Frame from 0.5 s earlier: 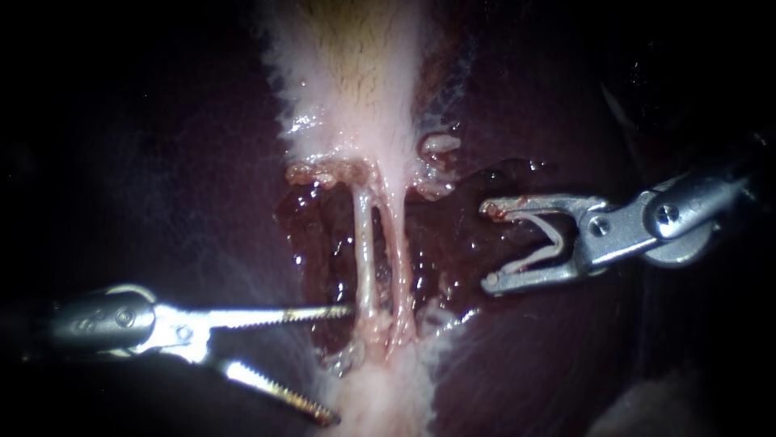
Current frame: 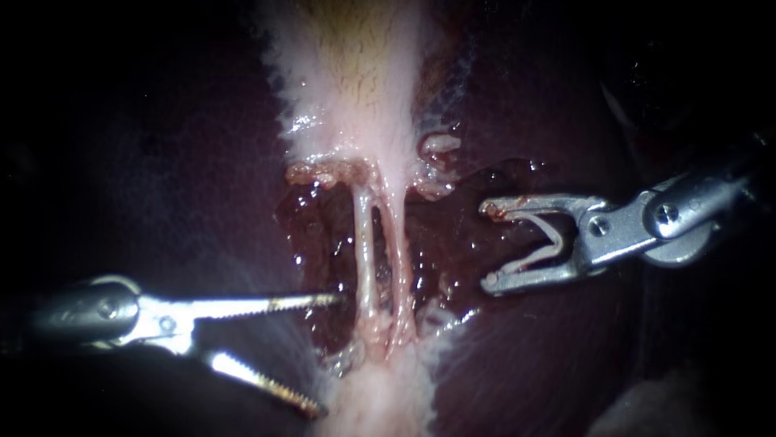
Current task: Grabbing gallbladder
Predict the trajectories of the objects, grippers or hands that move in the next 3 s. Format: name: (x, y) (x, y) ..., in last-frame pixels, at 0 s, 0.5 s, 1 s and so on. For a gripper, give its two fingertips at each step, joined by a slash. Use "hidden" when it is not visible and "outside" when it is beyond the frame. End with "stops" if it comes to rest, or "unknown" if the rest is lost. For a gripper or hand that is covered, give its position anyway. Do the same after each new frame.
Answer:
gallbladder: (352, 85) (351, 85) (351, 84) (350, 84) (344, 80) (338, 76) (333, 73)
left gripper: (343, 297)/(325, 414) (343, 248)/(330, 339) (343, 198)/(335, 265) (343, 148)/(339, 191) (318, 137)/(316, 170) (292, 126)/(292, 150) (272, 117)/(273, 134)

